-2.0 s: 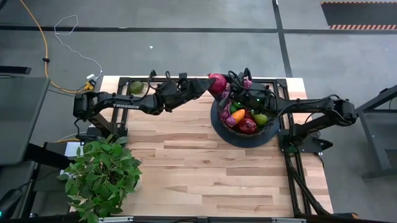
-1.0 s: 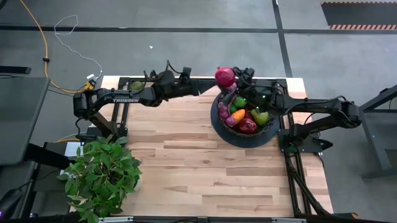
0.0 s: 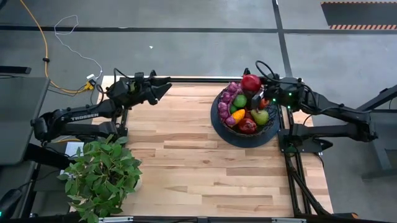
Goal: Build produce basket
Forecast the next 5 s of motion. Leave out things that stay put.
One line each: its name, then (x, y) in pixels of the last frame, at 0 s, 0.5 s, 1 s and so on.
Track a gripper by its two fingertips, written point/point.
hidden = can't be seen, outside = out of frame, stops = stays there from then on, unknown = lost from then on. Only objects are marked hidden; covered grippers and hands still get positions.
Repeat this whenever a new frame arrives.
red pomegranate: (251, 84) (244, 108) (238, 110) stops
robot's left gripper: (171, 78)/(172, 84) (173, 83)/(178, 96) (172, 82)/(178, 94) (173, 83)/(178, 95) (173, 83)/(178, 95) (173, 83)/(178, 95) (174, 83)/(178, 95) (177, 90)/(180, 105) (153, 78)/(166, 86) (133, 85)/(147, 91) (134, 86)/(148, 91)
robot's right gripper: (243, 89)/(251, 80) (238, 113)/(246, 106) (233, 114)/(242, 106) (232, 114)/(241, 106) (233, 115)/(243, 106) (236, 109)/(245, 100) (230, 105)/(232, 89) (219, 110)/(216, 94) stops

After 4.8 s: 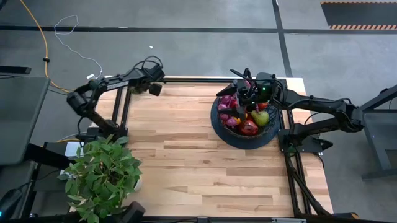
robot's left gripper: (135, 83)/(149, 89) (133, 85)/(147, 88) (132, 84)/(144, 86) (133, 89)/(145, 87) (139, 91)/(145, 90) (137, 88)/(137, 88) (134, 83)/(134, 83) (149, 97)/(149, 97) (146, 77)/(146, 77) (139, 76)/(139, 76) (139, 79)/(139, 79)

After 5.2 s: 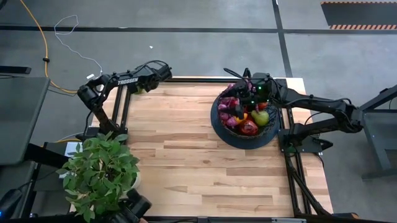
robot's left gripper: (140, 80)/(140, 80) (132, 83)/(132, 83) (140, 92)/(140, 92) (144, 87)/(144, 87) (136, 85)/(136, 85) (132, 88)/(133, 87) (132, 85)/(132, 85) (135, 94)/(135, 94) (139, 93)/(139, 93) (133, 85)/(133, 85) (141, 98)/(141, 98)
robot's right gripper: (220, 111)/(220, 98) (222, 110)/(223, 99) (223, 112)/(223, 102) (223, 112)/(223, 101) (223, 111)/(223, 101) (222, 111)/(223, 100) (222, 111)/(223, 100) (224, 113)/(224, 103) (223, 112)/(224, 101) (222, 110)/(224, 101) (224, 114)/(225, 105)

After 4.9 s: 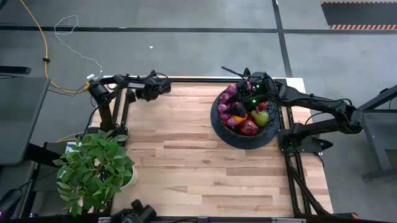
robot's left gripper: (137, 92)/(137, 92) (160, 100)/(160, 100) (162, 88)/(164, 89) (146, 84)/(157, 85) (149, 86)/(160, 88) (151, 89)/(160, 95) (152, 89)/(159, 97) (151, 90)/(161, 95) (146, 86)/(158, 88) (142, 88)/(154, 88) (144, 87)/(156, 85)

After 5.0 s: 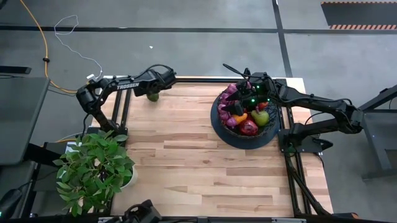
green avocado: (153, 95) (153, 95) (153, 95) (156, 97) (159, 98) (160, 96) (181, 78) (194, 87) (194, 86) (217, 95) (246, 108)
robot's left gripper: (144, 87)/(156, 85) (143, 88)/(154, 84) (146, 89)/(156, 85) (148, 94)/(158, 90) (151, 98)/(162, 94) (154, 97)/(162, 95) (178, 69)/(186, 70) (201, 83)/(202, 91) (200, 79)/(202, 87) (218, 83)/(221, 90) (249, 102)/(252, 111)
robot's right gripper: (222, 109)/(225, 100) (222, 109)/(225, 101) (222, 109)/(225, 101) (222, 109)/(225, 101) (222, 108)/(225, 100) (222, 107)/(226, 99) (229, 92)/(232, 81) (227, 100)/(228, 87) (230, 100)/(231, 86) (244, 95)/(244, 81) (246, 94)/(246, 79)

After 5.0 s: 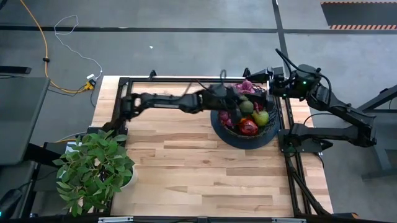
green avocado: (246, 108) (246, 109) (246, 111) (245, 115) stops
robot's left gripper: (249, 102)/(252, 111) (249, 112)/(252, 120) (250, 108)/(253, 117) (247, 107)/(252, 118) (238, 85)/(243, 99) (218, 77)/(221, 91) (197, 83)/(198, 98) (191, 87)/(191, 100) (183, 102)/(180, 117) (170, 103)/(170, 104) (162, 110)/(162, 110)

